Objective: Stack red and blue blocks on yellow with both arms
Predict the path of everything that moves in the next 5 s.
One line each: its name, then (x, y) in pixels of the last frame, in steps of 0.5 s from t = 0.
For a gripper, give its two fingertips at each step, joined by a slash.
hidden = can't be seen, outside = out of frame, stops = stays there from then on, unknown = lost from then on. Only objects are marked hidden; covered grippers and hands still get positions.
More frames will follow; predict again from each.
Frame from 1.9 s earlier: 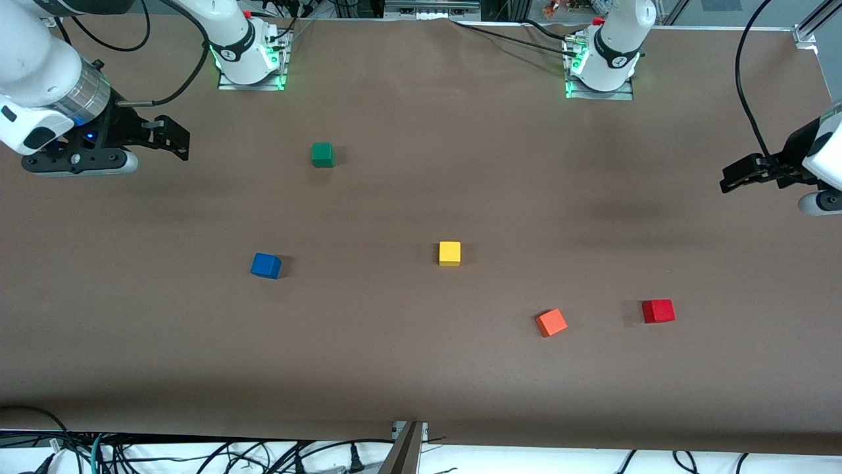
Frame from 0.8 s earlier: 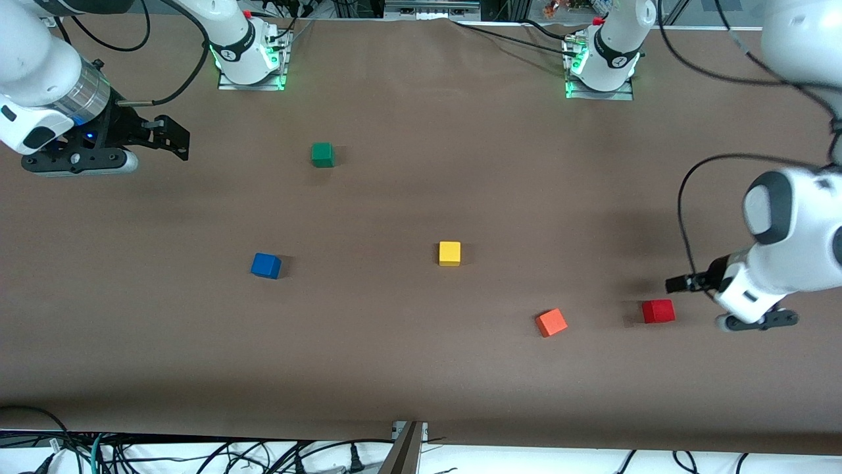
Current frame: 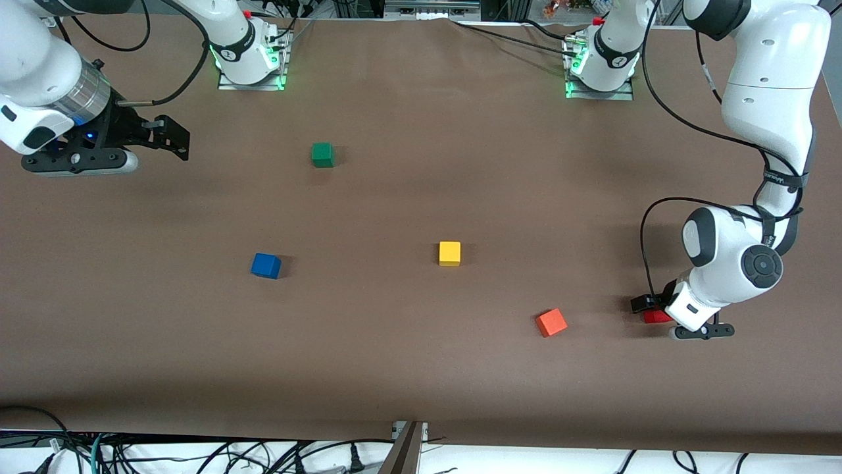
red block: (658, 311) (658, 314) (586, 313) hidden (453, 248) stops
blue block: (266, 266) (266, 266) (266, 266) (266, 266) (266, 266) (266, 266) (266, 266) (265, 266) (271, 265) (325, 251) (406, 238)
robot's left gripper: (636, 310)/(670, 308) (646, 314)/(667, 313) (579, 312)/(603, 313) (486, 276)/(509, 277) (449, 252)/(471, 255) (440, 244)/(461, 247) (438, 250)/(471, 254) (500, 285)/(543, 281) (633, 314)/(676, 296) (733, 239)/(784, 225) (729, 201)/(779, 189)
robot's right gripper: (132, 159)/(184, 157) (132, 159)/(184, 157) (131, 161)/(184, 159) (146, 181)/(196, 178) (183, 219)/(227, 217) (215, 268)/(253, 267) (237, 271)/(271, 274) (248, 266)/(277, 270) (253, 269)/(272, 271) (311, 252)/(334, 251) (398, 234)/(421, 234)

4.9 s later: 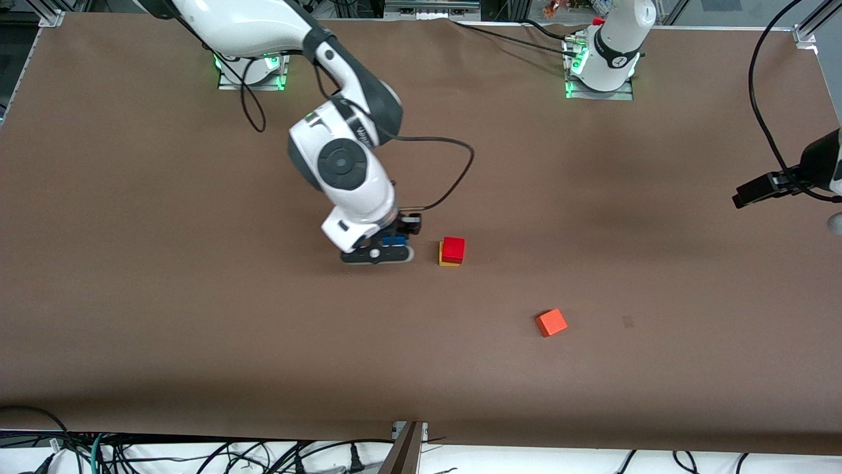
blue block: (393, 238) (439, 237) (450, 237) (451, 241) stops
robot's left gripper: (735, 202)/(786, 189) (722, 204)/(771, 193) stops
robot's right gripper: (383, 236)/(406, 235) (428, 232)/(451, 232) (440, 233)/(462, 233) (440, 238)/(462, 238) (440, 242)/(462, 242) (442, 244)/(464, 244) (438, 243)/(468, 243) (420, 244)/(459, 246) (344, 241)/(387, 248) (266, 212)/(313, 218) (172, 168)/(221, 168)

